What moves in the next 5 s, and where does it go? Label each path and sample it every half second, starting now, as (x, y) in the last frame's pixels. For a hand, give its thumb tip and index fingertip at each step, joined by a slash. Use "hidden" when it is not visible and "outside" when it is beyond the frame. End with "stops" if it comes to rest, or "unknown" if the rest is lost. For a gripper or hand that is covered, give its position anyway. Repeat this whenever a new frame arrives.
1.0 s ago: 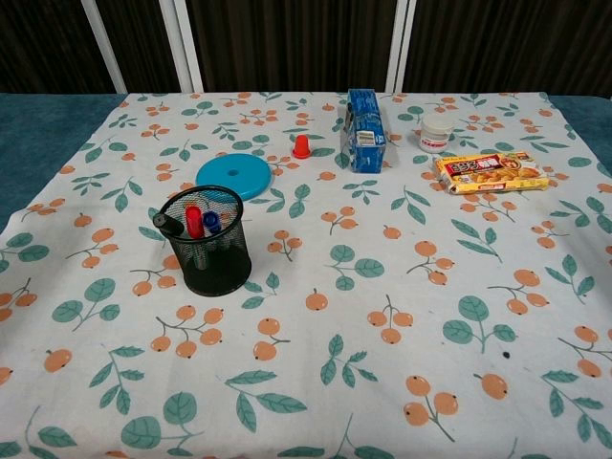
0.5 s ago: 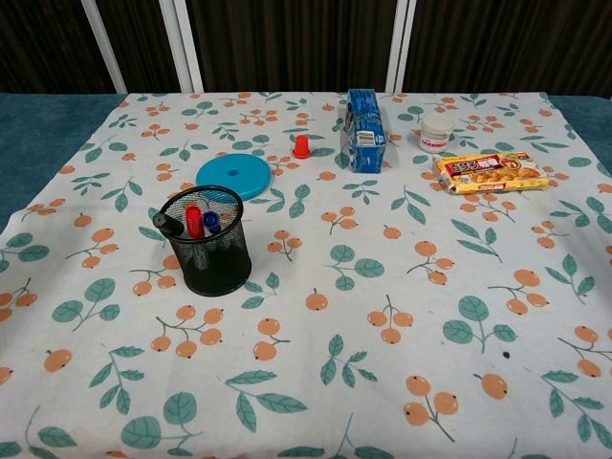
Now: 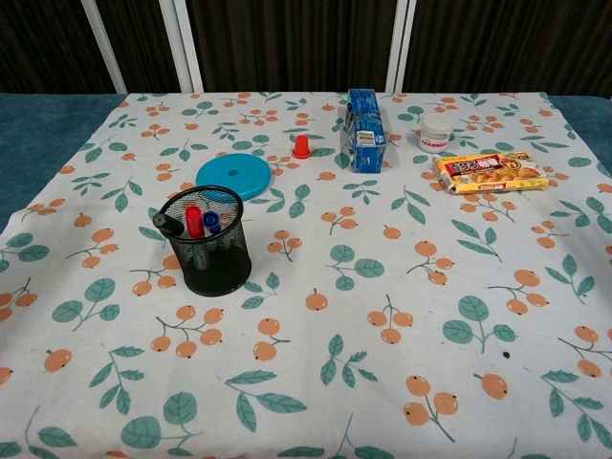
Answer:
left robot hand: outside outside (76, 194)/(111, 147) (123, 219)/(148, 186) (145, 235)/(164, 210) (156, 230)/(167, 214) (163, 230)/(177, 213) (167, 236)/(182, 219) (171, 238)/(191, 214) (174, 240)/(187, 223) (173, 237)/(181, 223)

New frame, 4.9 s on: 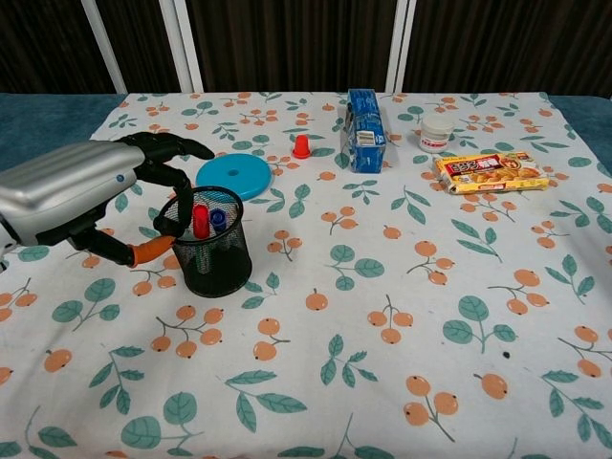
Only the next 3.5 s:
white marker with black cap: (196, 240) (192, 225) (126, 150) (66, 122) (93, 155) (141, 196) (136, 245) (129, 272)
left robot hand: (174, 240)/(183, 226) (168, 225)/(177, 211) (92, 145)/(100, 131) (31, 116)/(39, 103) (66, 148)/(74, 137) (120, 189)/(128, 177) (135, 219)/(154, 195) (98, 202)/(131, 145)

